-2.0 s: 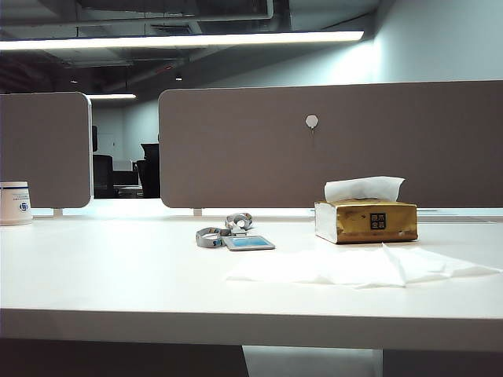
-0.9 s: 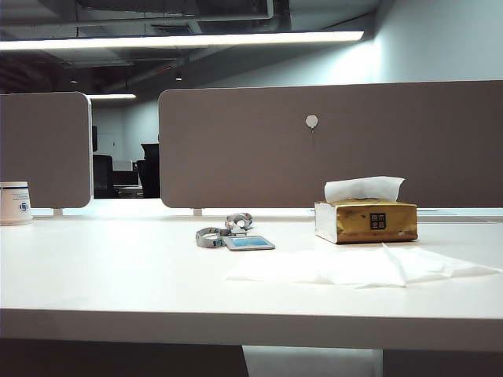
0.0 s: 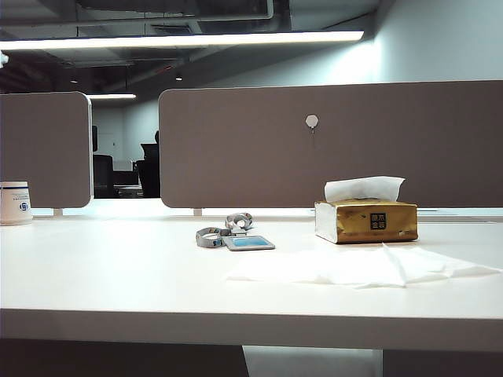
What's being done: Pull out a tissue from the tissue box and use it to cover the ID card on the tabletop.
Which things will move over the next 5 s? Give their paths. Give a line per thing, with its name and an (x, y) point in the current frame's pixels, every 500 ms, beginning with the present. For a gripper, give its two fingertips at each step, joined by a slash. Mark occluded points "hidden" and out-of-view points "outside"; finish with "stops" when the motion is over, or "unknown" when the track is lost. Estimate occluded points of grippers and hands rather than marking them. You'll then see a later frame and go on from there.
robot's right gripper: outside outside outside outside (454, 20)/(474, 22) (393, 87)/(414, 86) (384, 145)/(401, 133) (366, 159)/(382, 142) (356, 169)/(370, 153) (353, 189)/(367, 173) (359, 186)/(370, 173)

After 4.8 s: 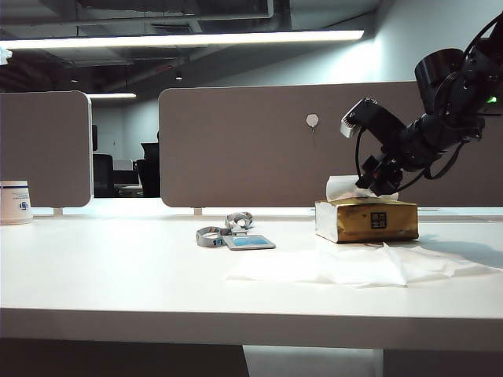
white tissue sheet: (362, 188) (362, 188) (362, 188) (360, 191) (359, 191) (358, 187) (357, 175) (341, 159) (288, 147) (244, 145) (242, 168)
robot's right gripper: (358, 186)/(369, 173) (360, 187)/(371, 172) (360, 181)/(370, 165) (361, 192)/(372, 177) (366, 188)/(369, 183) (368, 186)/(368, 186) (362, 154)/(363, 154) (350, 109)/(350, 109) (278, 95)/(278, 95) (252, 102)/(253, 102) (249, 122)/(250, 122)

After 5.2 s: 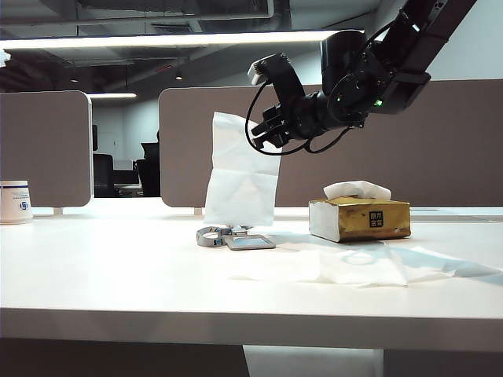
white tissue sheet: (244, 174) (247, 179) (245, 182) (248, 196) (250, 205) (247, 185) (241, 179) (247, 195) (244, 194) (240, 206) (242, 208)
robot's right gripper: (252, 132)/(253, 132) (255, 137)/(256, 137) (254, 144)/(254, 144) (255, 169)/(255, 169) (255, 187)/(256, 187) (253, 153)/(254, 152) (252, 142)/(252, 141) (250, 177)/(250, 177) (247, 168)/(247, 168) (246, 188)/(246, 188) (245, 190)/(246, 191)

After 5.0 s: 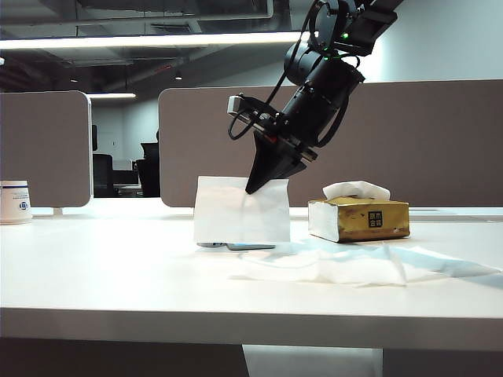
white tissue sheet: (242, 210) (238, 173) (240, 191) (240, 204) (246, 214) (251, 222) (252, 238) stops
robot's right gripper: (246, 192)/(247, 192) (241, 163)/(241, 164) (249, 122)/(249, 122) (247, 175)/(247, 175) (261, 180)/(262, 180) (265, 195)/(266, 194) (263, 192)/(277, 188) (267, 155)/(283, 152) (283, 90)/(299, 89) outside outside

